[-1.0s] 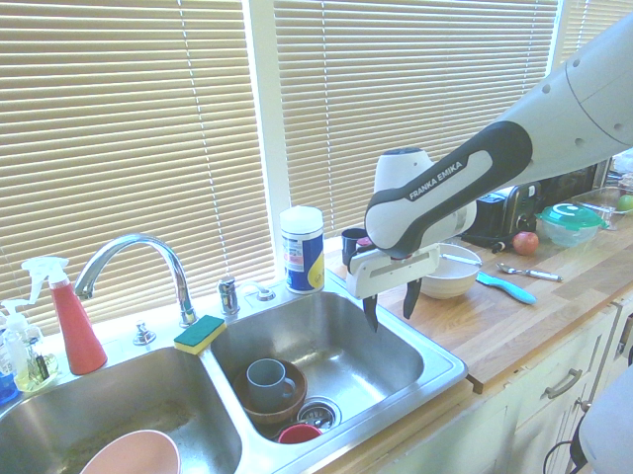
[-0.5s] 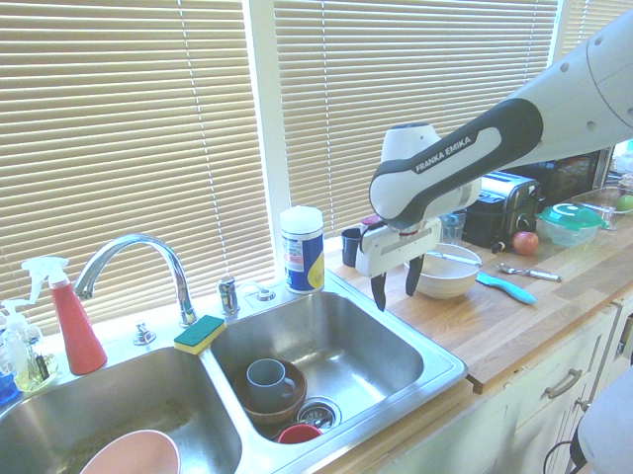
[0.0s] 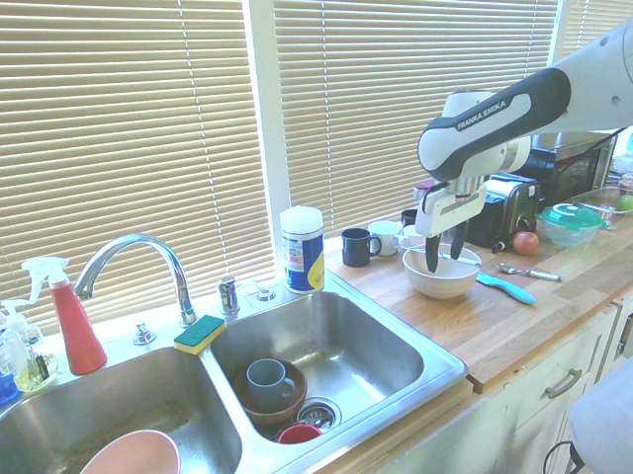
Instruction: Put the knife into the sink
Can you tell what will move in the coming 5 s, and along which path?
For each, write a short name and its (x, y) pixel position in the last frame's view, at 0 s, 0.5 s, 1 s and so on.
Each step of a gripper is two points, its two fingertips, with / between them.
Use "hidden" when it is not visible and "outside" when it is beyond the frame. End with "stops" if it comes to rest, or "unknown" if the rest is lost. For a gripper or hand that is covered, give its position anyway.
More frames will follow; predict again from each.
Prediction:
silver table knife: (441, 255) (441, 255) (441, 255) (441, 255) (441, 255) (441, 254) (431, 242) (422, 230) (370, 248) (315, 301) (308, 341)
robot gripper: (432, 272)/(455, 259) (454, 261)/(477, 250) (458, 259)/(479, 250) (450, 266)/(471, 256) (448, 268)/(467, 258) (450, 267)/(462, 259) (441, 255)/(451, 250) (431, 244)/(440, 240) (376, 263)/(386, 259) (318, 317)/(328, 313) (310, 359)/(320, 355)

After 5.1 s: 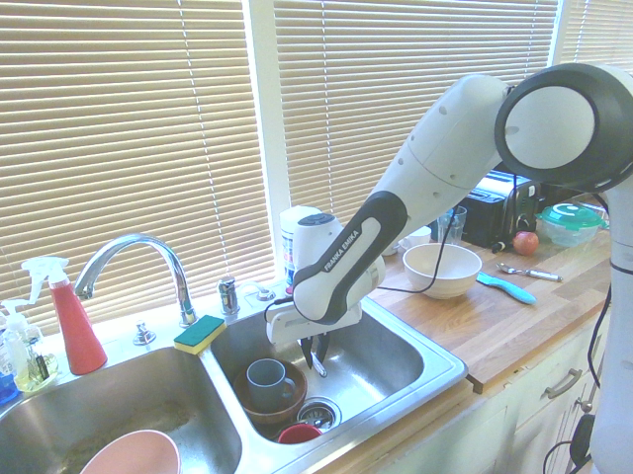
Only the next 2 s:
silver table knife: (309, 351) (314, 375) (314, 387) (315, 389) (320, 396)
robot gripper: (311, 368)/(320, 364) (316, 392)/(325, 388) (314, 404)/(323, 400) (313, 405)/(323, 401) (298, 399)/(328, 390)

